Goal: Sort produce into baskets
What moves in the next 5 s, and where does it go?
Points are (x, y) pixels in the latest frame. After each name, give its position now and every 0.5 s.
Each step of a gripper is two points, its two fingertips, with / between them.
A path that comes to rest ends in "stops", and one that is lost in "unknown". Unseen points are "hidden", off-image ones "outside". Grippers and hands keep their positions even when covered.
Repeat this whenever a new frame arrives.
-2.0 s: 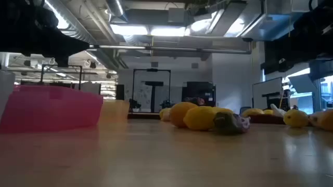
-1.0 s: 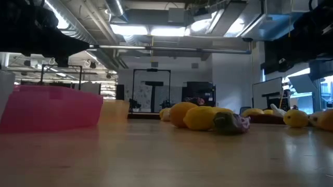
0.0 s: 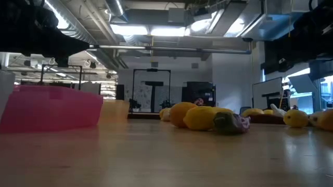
robot's left gripper: (88, 46)/(88, 46) (88, 30)/(88, 30) (89, 31)/(89, 31) (92, 32)/(92, 32) (107, 33)/(107, 33) (115, 32)/(116, 25) (114, 34)/(115, 21) (136, 24)/(138, 12) (164, 46)/(170, 36) (178, 66)/(185, 61) (184, 93)/(190, 90)
robot's right gripper: (267, 49)/(266, 50) (266, 48)/(266, 48) (258, 40)/(258, 40) (256, 47)/(256, 47) (256, 44)/(256, 44) (257, 42)/(257, 42) (257, 42)/(257, 42) (256, 43)/(256, 43) (256, 44)/(256, 44) (256, 45)/(256, 45) (256, 47)/(256, 47)

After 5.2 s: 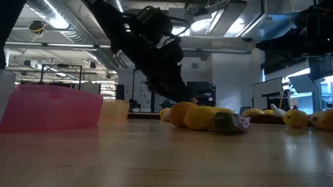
orange: (184, 115) (184, 115) (183, 111) (175, 90) (158, 78) (130, 81) (102, 84) hidden hidden hidden hidden
robot's left gripper: (182, 102)/(189, 99) (182, 109)/(186, 106) (183, 114)/(186, 113) (177, 100)/(180, 98) (155, 54)/(158, 51) (121, 57)/(127, 58) (99, 81)/(107, 83) (80, 87)/(88, 91) (64, 93)/(72, 97) (56, 97)/(66, 103) (59, 94)/(69, 101)

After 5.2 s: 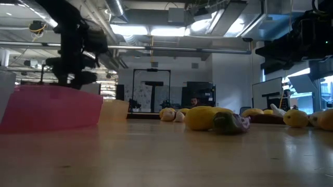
yellow lemon: (201, 118) (201, 118) (201, 118) (201, 118) (201, 118) (201, 118) (201, 118) (200, 118) (195, 105) (180, 67) (144, 50)
robot's left gripper: (68, 87)/(78, 93) (104, 66)/(113, 66) (142, 62)/(147, 57) (169, 74)/(168, 70) (177, 97)/(173, 96) (185, 99)/(181, 98) (198, 105)/(195, 104) (197, 119)/(195, 116) (195, 115)/(194, 113) (175, 66)/(175, 61) (139, 43)/(143, 40)

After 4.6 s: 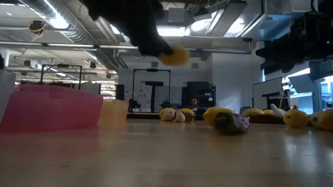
yellow lemon: (174, 56) (136, 49) (104, 59) (87, 79) hidden hidden hidden hidden hidden hidden hidden
robot's left gripper: (169, 56)/(170, 51) (131, 43)/(135, 42) (93, 59)/(100, 61) (86, 76)/(93, 79) (77, 93)/(84, 97) (75, 99)/(81, 102) (75, 99)/(81, 102) (77, 97)/(84, 102) (107, 72)/(113, 72) (137, 50)/(142, 48) (149, 46)/(153, 42)

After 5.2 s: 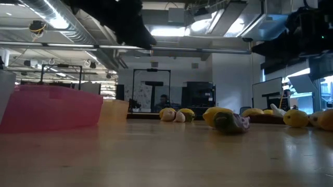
yellow lemon: (218, 117) (218, 117) (218, 117) (218, 117) (214, 117) (206, 117) (206, 117) (206, 117) (205, 115) (200, 96) (191, 62)
green and purple pepper: (232, 123) (232, 123) (232, 123) (232, 123) (232, 123) (237, 123) stops
robot's left gripper: (151, 48)/(156, 44) (153, 55)/(158, 52) (155, 53)/(159, 50) (157, 53)/(161, 46) (161, 63)/(166, 56) (160, 63)/(165, 57) (160, 63)/(165, 57) (160, 63)/(165, 57) (160, 64)/(165, 58) (161, 61)/(166, 55) (171, 46)/(176, 38)
robot's right gripper: (251, 51)/(251, 51) (239, 61)/(239, 62) (230, 81)/(229, 82) (229, 101)/(224, 102) (224, 117)/(219, 116) (219, 114)/(216, 114) (208, 101)/(205, 103) (204, 114)/(204, 114) (208, 119)/(207, 118) (204, 97)/(203, 97) (192, 61)/(191, 63)

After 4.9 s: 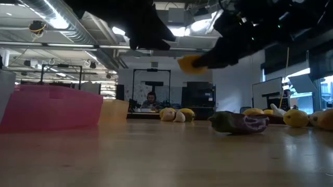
yellow lemon: (193, 64) (190, 54) (189, 51) (178, 50) (158, 52) (134, 67) (111, 82) (92, 95) hidden hidden hidden
robot's left gripper: (170, 47)/(175, 39) (182, 54)/(186, 50) (185, 52)/(187, 50) (181, 51)/(184, 50) (149, 48)/(152, 47) (111, 71)/(116, 72) (93, 82)/(100, 83) (90, 98)/(96, 100) (89, 99)/(96, 103) (90, 93)/(97, 95) (115, 65)/(122, 64)
robot's right gripper: (193, 64)/(193, 66) (189, 50)/(188, 54) (190, 52)/(188, 55) (192, 51)/(190, 57) (217, 68)/(216, 72) (219, 77)/(220, 80) stops

